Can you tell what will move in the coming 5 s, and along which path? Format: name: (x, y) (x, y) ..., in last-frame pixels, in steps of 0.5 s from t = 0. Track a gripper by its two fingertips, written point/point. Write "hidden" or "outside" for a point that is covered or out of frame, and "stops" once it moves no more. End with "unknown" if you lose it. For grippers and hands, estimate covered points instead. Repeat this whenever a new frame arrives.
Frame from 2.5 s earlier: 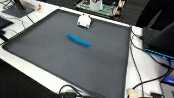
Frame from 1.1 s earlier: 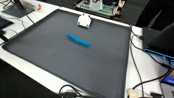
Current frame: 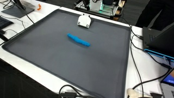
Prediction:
white dough scraper: (84, 21) (84, 21) (84, 21) (84, 21) (84, 21) (84, 21) (83, 21) (83, 20) (84, 16) (85, 15) (87, 16)
gripper: (86, 8)/(89, 10) (87, 13)/(87, 17) (87, 16)/(86, 19) (87, 17)/(85, 21) (87, 18)/(85, 21) (86, 20)/(85, 22) (85, 21)/(85, 21) (85, 21)/(85, 21) (86, 18)/(86, 18) (87, 13)/(87, 14) (89, 15)/(90, 15)

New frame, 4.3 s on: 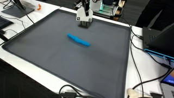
white dough scraper: (85, 15) (86, 15) (88, 19) (89, 22) (90, 24) (90, 29) (88, 34) (87, 38) (86, 40) (85, 41) (85, 42)
gripper: (87, 16)/(87, 16) (88, 13)/(88, 13) (91, 18)/(91, 19) (91, 22)/(91, 22) (91, 22)/(91, 22) (91, 26)/(91, 27) (90, 31)/(90, 31) (88, 35)/(89, 35) (87, 37)/(88, 37) (87, 38)/(88, 38) (87, 39)/(87, 39)

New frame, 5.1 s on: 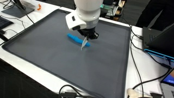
white dough scraper: (85, 42) (85, 43) (85, 44) (85, 43) (85, 43) (85, 42) (85, 41) (85, 40) (83, 38) (81, 38) (80, 38)
gripper: (87, 39)/(87, 39) (86, 40)/(87, 40) (86, 40)/(87, 40) (86, 40)/(87, 40) (86, 40)/(86, 40) (86, 38)/(86, 38) (86, 38)/(87, 38) (86, 36)/(87, 36) (84, 33)/(85, 33) (83, 33)/(83, 33) (82, 35)/(82, 35)

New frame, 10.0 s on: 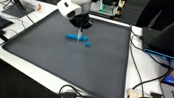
white dough scraper: (80, 34) (77, 31) (77, 32) (77, 34) (77, 35) (77, 36) (77, 37) (78, 36) (79, 35) (79, 33) (79, 31)
gripper: (80, 31)/(81, 31) (78, 28)/(79, 28) (77, 28)/(78, 28) (78, 31)/(78, 31) (78, 32)/(78, 33) (78, 33)/(78, 33) (78, 34)/(79, 34) (79, 33)/(79, 33) (80, 30)/(80, 31) (80, 30)/(80, 30) (79, 27)/(80, 27)

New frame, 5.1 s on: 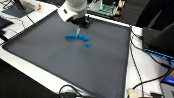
white dough scraper: (78, 30) (76, 30) (74, 31) (73, 33) (72, 34) (73, 35) (73, 36) (73, 35) (74, 33) (74, 32) (73, 30)
gripper: (79, 27)/(79, 27) (76, 26)/(77, 26) (75, 28)/(76, 28) (73, 30)/(74, 30) (73, 31)/(73, 31) (73, 32)/(74, 32) (74, 32)/(74, 32) (74, 31)/(74, 31) (75, 28)/(75, 29) (75, 28)/(75, 28) (74, 26)/(74, 26)

